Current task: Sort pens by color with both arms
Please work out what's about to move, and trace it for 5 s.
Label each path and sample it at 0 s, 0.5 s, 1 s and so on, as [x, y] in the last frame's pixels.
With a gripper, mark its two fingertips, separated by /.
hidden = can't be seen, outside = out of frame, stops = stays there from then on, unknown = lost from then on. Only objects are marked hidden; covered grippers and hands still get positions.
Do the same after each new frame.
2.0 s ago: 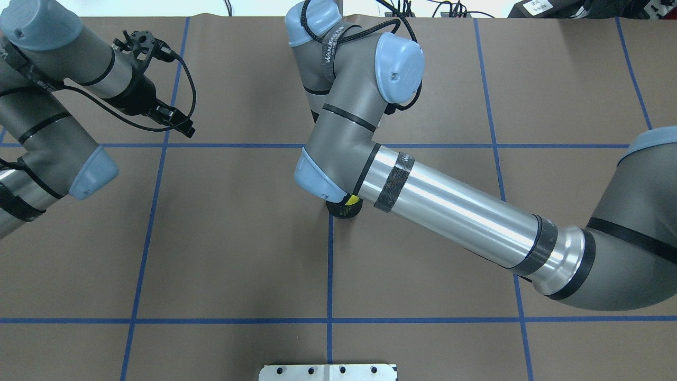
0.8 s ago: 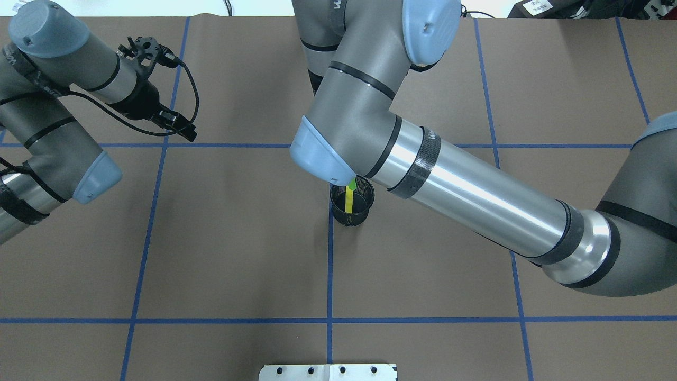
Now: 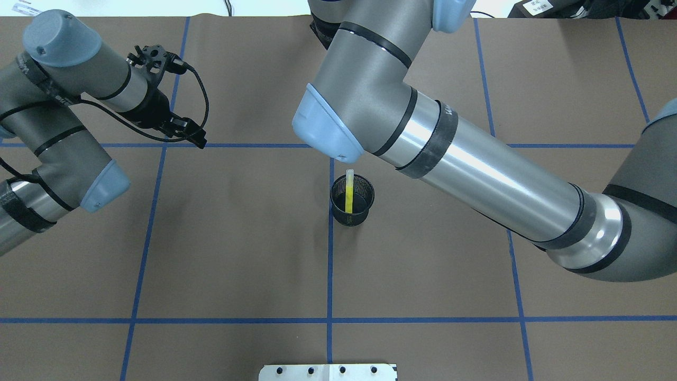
green marker: hidden [333, 66] hidden hidden [345, 123] [345, 123] [345, 123] [345, 123] hidden hidden hidden
robot's left gripper: [180, 139]/[209, 148] [176, 148]/[207, 155] [170, 152]/[200, 160] [169, 153]/[199, 161] [175, 150]/[206, 157] [204, 141]/[239, 139] [258, 146]/[295, 138] [307, 142]/[349, 139] [326, 140]/[367, 145] [337, 154]/[374, 160] [338, 158]/[372, 162]
robot's right gripper: [341, 49]/[348, 53] [324, 39]/[331, 43] [323, 72]/[329, 75] [324, 87]/[330, 90] [324, 81]/[357, 89] [354, 81]/[392, 89] [414, 69]/[456, 78] [447, 57]/[490, 66] stops

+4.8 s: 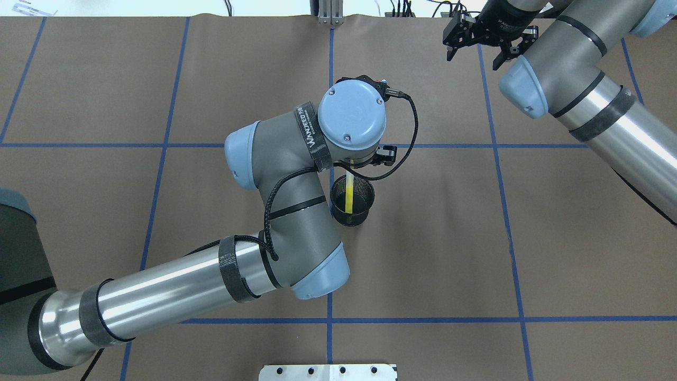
yellow marker: [349, 192] [349, 192] [349, 192] [349, 192] [349, 192] [349, 192] [349, 192] [349, 192] [350, 193] [348, 185] [335, 157]
robot's left gripper: [338, 156]/[374, 161] [338, 160]/[368, 163] [339, 161]/[363, 164] [335, 162]/[359, 166] [335, 162]/[359, 166] [336, 164]/[359, 169] [339, 169]/[359, 173] [344, 170]/[356, 173] [352, 169]/[359, 171] [349, 153]/[357, 155] [328, 103]/[336, 105]

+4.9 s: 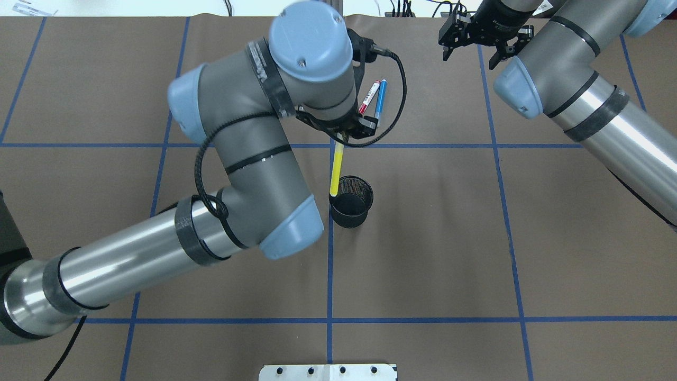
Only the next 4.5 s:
yellow marker: [337, 166] [323, 117] [320, 126] [318, 138] [315, 140] [311, 142] stops
robot's left gripper: [330, 113]/[338, 115] [321, 81]/[328, 81] [314, 93]/[320, 93] [321, 111]/[328, 112] [324, 109]/[335, 110] [285, 72]/[323, 73] [175, 52]/[212, 55] [46, 40]/[78, 46] outside outside
robot's right gripper: [446, 58]/[488, 65] [446, 54]/[488, 62] [444, 52]/[487, 60] [444, 52]/[487, 60] [444, 52]/[488, 60] [447, 50]/[490, 58] [470, 40]/[513, 44] [526, 22]/[568, 25] [609, 15]/[649, 23] [669, 55]/outside

